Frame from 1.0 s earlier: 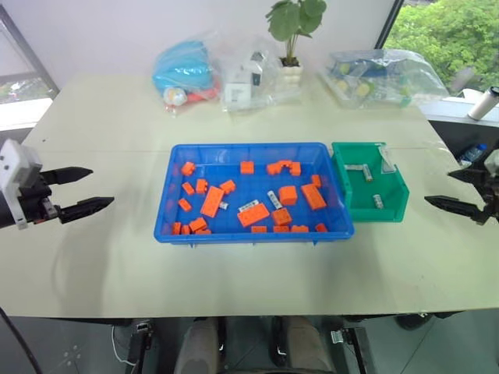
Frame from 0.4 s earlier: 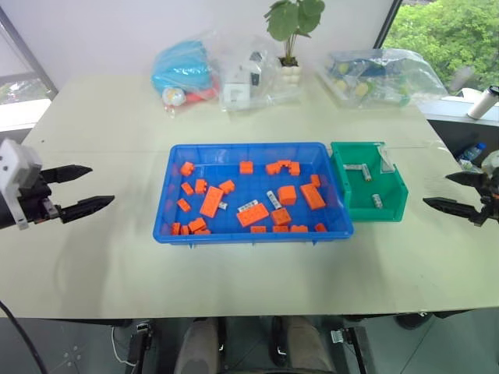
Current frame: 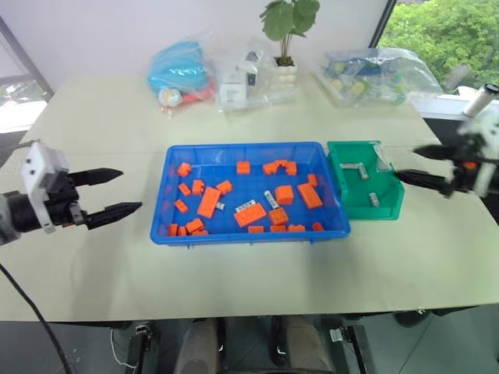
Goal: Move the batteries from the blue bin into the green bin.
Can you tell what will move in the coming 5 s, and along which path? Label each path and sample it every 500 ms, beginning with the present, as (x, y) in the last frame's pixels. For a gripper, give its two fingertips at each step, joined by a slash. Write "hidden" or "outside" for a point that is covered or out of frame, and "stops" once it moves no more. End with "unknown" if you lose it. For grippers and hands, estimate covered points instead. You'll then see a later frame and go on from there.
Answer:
white battery: (220, 204) (220, 204) (220, 204) (211, 210) (209, 210) (209, 210) (210, 210) (211, 210) (260, 211) (314, 204) hidden
white battery: (248, 206) (248, 206) (248, 206) hidden (239, 197) hidden hidden hidden hidden hidden (257, 191)
long orange brick: (211, 202) (211, 202) (210, 202) (203, 203) (188, 184) (189, 182) stops
left gripper: (124, 173)/(143, 204) (168, 182)/(180, 217) (173, 175)/(188, 210) (178, 173)/(192, 209) (181, 171)/(196, 206) (181, 172)/(196, 208) (180, 174)/(193, 209) (178, 176)/(190, 211) (182, 177)/(194, 213) (187, 178)/(198, 214) (191, 179)/(202, 214)
right gripper: (412, 150)/(394, 174) (257, 168)/(239, 183) (212, 192)/(206, 196) (206, 193)/(201, 197) (184, 162)/(175, 163) (192, 163)/(182, 174) (197, 182)/(191, 195) (202, 201)/(200, 216) (258, 188)/(252, 197) (327, 166)/(313, 174) (341, 140)/(323, 153)

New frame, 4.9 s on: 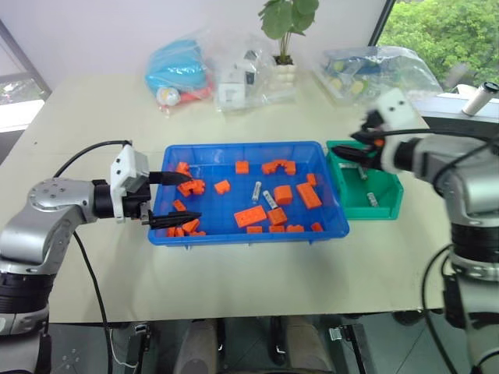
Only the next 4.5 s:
white battery: (257, 191) (255, 190) (253, 190) (296, 151) (346, 164) hidden hidden hidden hidden (361, 185)
white battery: (274, 199) (272, 201) (270, 203) (267, 204) (267, 205) (267, 205) (267, 205) (276, 198) (327, 170) (375, 165)
orange cube block: (287, 196) hidden hidden (288, 200) (288, 200) (288, 200) (288, 200) hidden hidden (295, 203)
right gripper: (349, 136)/(331, 149) (306, 159)/(293, 169) (262, 183)/(256, 189) (296, 153)/(292, 157) (348, 149)/(337, 152) (314, 171)/(299, 181) (267, 185)/(257, 200) (274, 192)/(268, 203) (325, 166)/(320, 173) (373, 163)/(369, 167)

